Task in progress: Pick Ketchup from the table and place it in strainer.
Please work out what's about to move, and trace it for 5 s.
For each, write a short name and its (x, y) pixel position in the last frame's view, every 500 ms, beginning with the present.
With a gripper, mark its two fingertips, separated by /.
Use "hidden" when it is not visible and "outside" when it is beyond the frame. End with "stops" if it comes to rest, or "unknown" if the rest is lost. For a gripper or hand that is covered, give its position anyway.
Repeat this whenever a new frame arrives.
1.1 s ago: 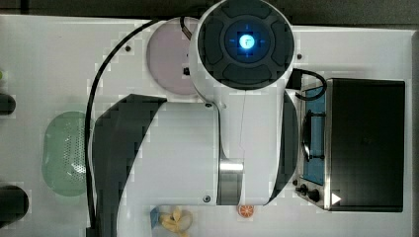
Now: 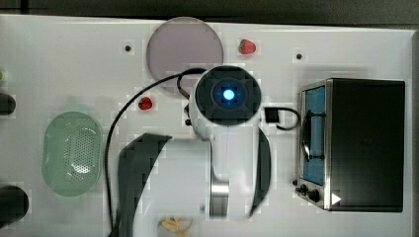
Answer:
red ketchup bottle: hidden hidden (206, 135) (206, 135) (207, 133) (200, 131) (181, 134) (161, 137) (127, 138) (83, 147) (70, 155)
gripper: (231, 146)/(201, 120) (229, 138)/(197, 133) (230, 129)/(199, 133) (226, 140)/(199, 144) (222, 142)/(203, 144) (224, 140)/(205, 142) (230, 146)/(205, 149) (190, 142)/(162, 148) (139, 151)/(113, 155) (86, 159)/(61, 160) (65, 171)/(40, 169)

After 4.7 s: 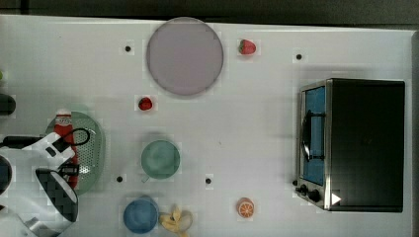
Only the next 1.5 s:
red ketchup bottle: (65, 153) (74, 156) (79, 158) (79, 158)
gripper: (72, 168)/(47, 167) (71, 170)/(47, 168) (80, 167)/(48, 162) (76, 150)/(40, 140)

